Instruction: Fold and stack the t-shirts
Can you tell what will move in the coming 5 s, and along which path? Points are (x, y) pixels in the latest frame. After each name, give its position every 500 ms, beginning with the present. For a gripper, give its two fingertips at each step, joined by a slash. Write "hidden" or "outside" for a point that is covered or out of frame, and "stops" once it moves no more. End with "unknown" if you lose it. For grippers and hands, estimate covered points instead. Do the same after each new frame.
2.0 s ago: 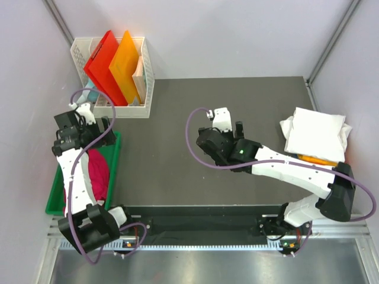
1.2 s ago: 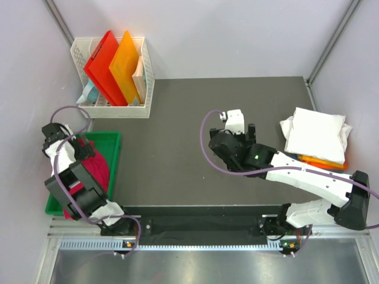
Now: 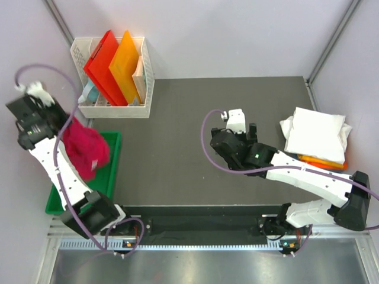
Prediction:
red t-shirt: (83, 147) (123, 141) (172, 167) (193, 179) (193, 179) (195, 174) (200, 163) (226, 152) (233, 156) (238, 159) (238, 159)
robot's left gripper: (72, 117)/(72, 117) (140, 95)/(140, 95) (160, 135)/(175, 144) (145, 139)/(163, 146) (139, 137)/(157, 141) (139, 141)/(157, 145) (139, 141)/(157, 145) (147, 144)/(164, 147) (173, 150)/(187, 158) (187, 160)/(198, 169) (194, 171)/(196, 173)
robot's right gripper: (223, 138)/(247, 136) (231, 132)/(256, 131) (234, 132)/(259, 132) (217, 157)/(239, 154) (217, 189)/(231, 190) (225, 199)/(228, 199) (218, 173)/(218, 173) (289, 107)/(289, 107) (281, 121)/(281, 121) (281, 124)/(281, 124) (278, 127)/(278, 127)

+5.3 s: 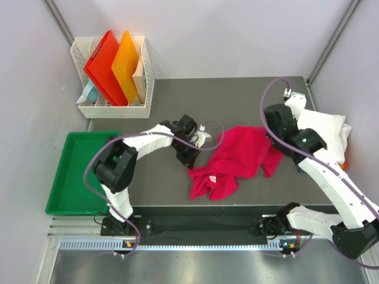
red t-shirt: (238, 160) (220, 140) (202, 120) (202, 121) (198, 130) (201, 124) (205, 111) (211, 120) (215, 126) (204, 75) (193, 96)
robot's left gripper: (192, 169)/(192, 169) (115, 81)/(115, 81) (114, 94)/(114, 94) (110, 94)/(110, 94) (121, 103)/(121, 103) (108, 90)/(108, 90) (86, 71)/(86, 71) (102, 88)/(102, 88) (133, 74)/(133, 74) (123, 16)/(123, 16) (135, 72)/(135, 72)
robot's right gripper: (278, 127)/(278, 127) (294, 93)/(294, 93) (284, 96)/(284, 96) (296, 104)/(296, 104) (286, 109)/(286, 109) (301, 92)/(301, 92) (339, 84)/(339, 84) (321, 91)/(321, 91) (283, 68)/(283, 68) (305, 24)/(305, 24) (280, 101)/(280, 101)

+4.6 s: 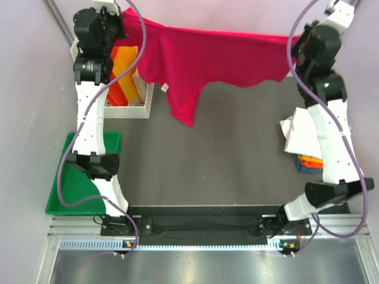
red t-shirt: (201, 60) (197, 102) (211, 133) (205, 178) (165, 215) (161, 222) (162, 222) (162, 223) (162, 224) (162, 224) (170, 206)
robot's left gripper: (120, 14)/(120, 14) (136, 83)/(136, 83) (113, 118)/(113, 118) (76, 135)/(76, 135) (110, 123)/(110, 123) (130, 114)/(130, 114) (138, 118)/(138, 118) (135, 120)/(135, 120) (136, 124)/(136, 124) (135, 125)/(135, 125) (133, 126)/(133, 126)
robot's right gripper: (303, 38)/(303, 38) (283, 109)/(283, 109) (312, 130)/(312, 130) (365, 127)/(365, 127) (315, 122)/(315, 122) (277, 131)/(284, 133) (216, 177)/(225, 175) (187, 187)/(195, 184) (182, 200)/(190, 196) (184, 195)/(188, 194) (198, 180)/(198, 180)

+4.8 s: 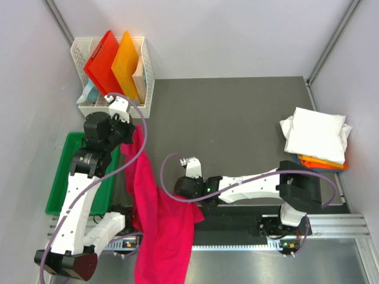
red t-shirt: (162, 224) (187, 166) (194, 147) (207, 143) (210, 132) (207, 98) (200, 98) (205, 124) (213, 153) (218, 144) (223, 135)
robot's left gripper: (135, 126)/(135, 126) (119, 106)/(119, 106) (82, 108)/(82, 108) (116, 91)/(116, 91) (131, 72)/(131, 72) (131, 28)/(131, 28) (125, 58)/(125, 58) (68, 89)/(68, 89) (116, 88)/(116, 88) (148, 83)/(148, 83) (158, 74)/(158, 74)
robot's right gripper: (189, 191)/(189, 191) (255, 116)/(255, 116) (297, 105)/(297, 105) (311, 99)/(311, 99) (286, 91)/(286, 91) (288, 42)/(288, 42) (294, 76)/(294, 76) (357, 78)/(357, 78) (305, 88)/(305, 88) (280, 91)/(280, 91) (274, 86)/(274, 86)

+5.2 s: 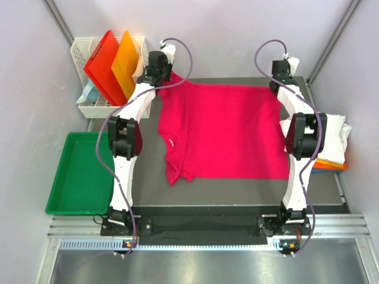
red t-shirt: (225, 130) (226, 131) (225, 135) (226, 140) (226, 143) (226, 144) (226, 144) (226, 144) (226, 144) (225, 142) (224, 138)
robot's left gripper: (166, 72)/(166, 72) (168, 75)/(168, 75) (165, 83)/(165, 83) (166, 97)/(166, 97) (167, 109)/(167, 109) (172, 120)/(172, 120) (170, 125)/(177, 129) (171, 100)/(185, 106) (177, 114)/(184, 117) (180, 112)/(181, 112) (176, 105)/(178, 106)
robot's right gripper: (282, 90)/(282, 90) (283, 89)/(283, 89) (274, 107)/(274, 107) (282, 105)/(282, 105) (281, 121)/(281, 121) (281, 129)/(281, 129) (276, 133)/(285, 137) (274, 106)/(283, 111) (266, 120)/(266, 120) (263, 115)/(263, 115) (260, 104)/(262, 105)

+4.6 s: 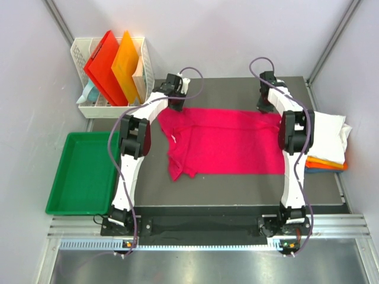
robot's left gripper: (180, 111)/(180, 111) (174, 103)/(178, 105) (159, 99)/(172, 102) (149, 127)/(164, 130) (128, 138)/(148, 141) (134, 142)/(152, 146) (132, 138)/(150, 140) (126, 137)/(145, 136) (126, 137)/(145, 136) (126, 137)/(145, 136) (129, 122)/(149, 120)
robot's right gripper: (263, 113)/(263, 113) (260, 103)/(263, 104) (254, 82)/(260, 83) (247, 126)/(253, 127) (250, 144)/(261, 145) (248, 152)/(262, 153) (244, 148)/(260, 150) (245, 142)/(266, 145) (240, 138)/(262, 141) (238, 134)/(261, 133) (235, 138)/(258, 135)

